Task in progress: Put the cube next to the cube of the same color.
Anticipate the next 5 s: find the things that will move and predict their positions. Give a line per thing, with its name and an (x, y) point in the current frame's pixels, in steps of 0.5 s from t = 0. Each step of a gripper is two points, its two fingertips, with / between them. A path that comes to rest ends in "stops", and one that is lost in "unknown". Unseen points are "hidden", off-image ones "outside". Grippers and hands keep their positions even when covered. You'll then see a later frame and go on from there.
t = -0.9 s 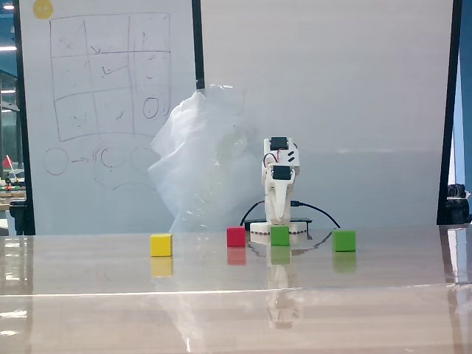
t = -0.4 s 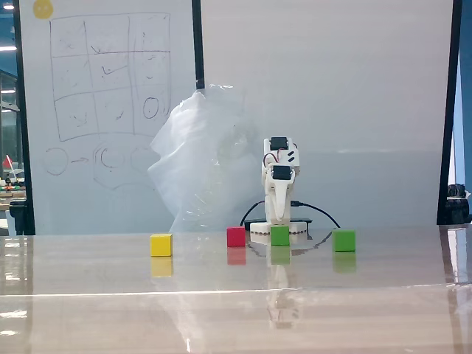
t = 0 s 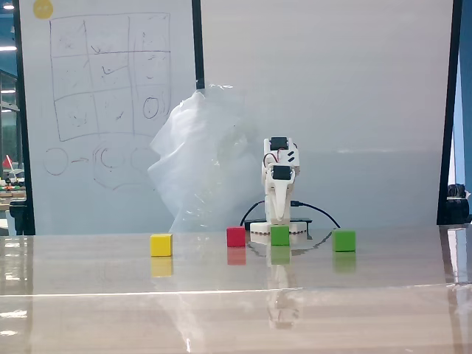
green cube: (280, 235) (280, 235) (280, 235) (280, 235) (280, 235) (280, 235) (280, 235) (278, 235) (281, 205) (303, 184) (316, 206)
white robot gripper: (280, 221)/(280, 219) (281, 221)/(280, 219) (281, 213)/(280, 211) (280, 205)/(280, 204) (280, 200)/(280, 201) (283, 208)/(280, 211) (286, 229)/(281, 230) (282, 244)/(280, 241) (286, 214)/(282, 211) (310, 190)/(302, 189) (325, 212)/(315, 210)

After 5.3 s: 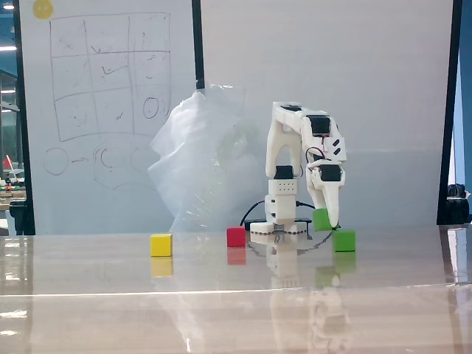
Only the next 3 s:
green cube: (324, 219) (317, 218) (307, 225) (313, 236) (317, 240) stops
white robot gripper: (334, 226)/(323, 223) (327, 224)/(316, 222) (316, 232)/(306, 229) (325, 237)/(312, 239) (330, 226)/(312, 238) (312, 187)/(301, 199) (285, 179)/(283, 182)

